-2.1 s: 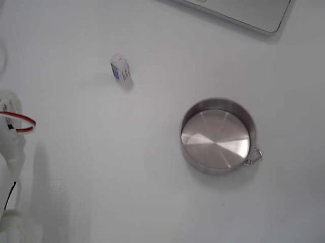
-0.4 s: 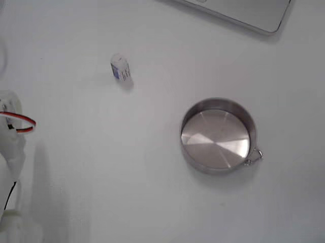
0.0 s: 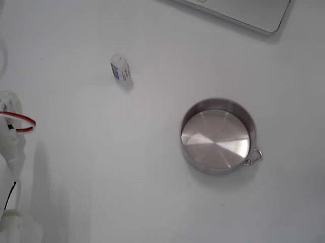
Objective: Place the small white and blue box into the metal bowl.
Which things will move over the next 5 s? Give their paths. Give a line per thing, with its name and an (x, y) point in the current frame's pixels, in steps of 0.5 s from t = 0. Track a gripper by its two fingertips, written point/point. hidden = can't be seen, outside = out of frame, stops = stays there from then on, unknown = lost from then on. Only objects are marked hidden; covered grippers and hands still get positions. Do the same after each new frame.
white robot gripper: (5, 96)/(9, 96) (6, 96)/(10, 96) (17, 82)/(22, 82) (41, 61)/(45, 62) (58, 59)/(63, 60) (73, 60)/(77, 61) (80, 46)/(84, 47) (86, 39)/(90, 41) (95, 56)/(106, 58) (104, 74)/(122, 75) (103, 71)/(126, 73)

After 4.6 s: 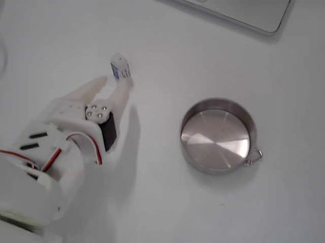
small white and blue box: (120, 67) (120, 67) (120, 67) (120, 67) (121, 68) (122, 69) (120, 70) (118, 68) (163, 63) (206, 108) (209, 116)
white robot gripper: (106, 77)/(125, 79) (102, 69)/(127, 72) (101, 62)/(130, 67) (104, 59)/(137, 64) (109, 56)/(141, 62) (115, 59)/(140, 63) (115, 58)/(134, 62) (114, 55)/(133, 60) (161, 50)/(180, 58) (209, 95)/(224, 106) (214, 103)/(227, 115)

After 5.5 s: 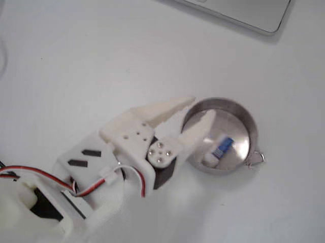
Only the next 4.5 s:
white robot gripper: (194, 98)/(213, 110) (196, 98)/(213, 110) (143, 73)/(156, 81) (86, 46)/(95, 50) (29, 19)/(33, 19) (12, 29)/(14, 30) (0, 43)/(0, 44) (1, 63)/(3, 63) (2, 82)/(5, 83) (3, 99)/(7, 99)

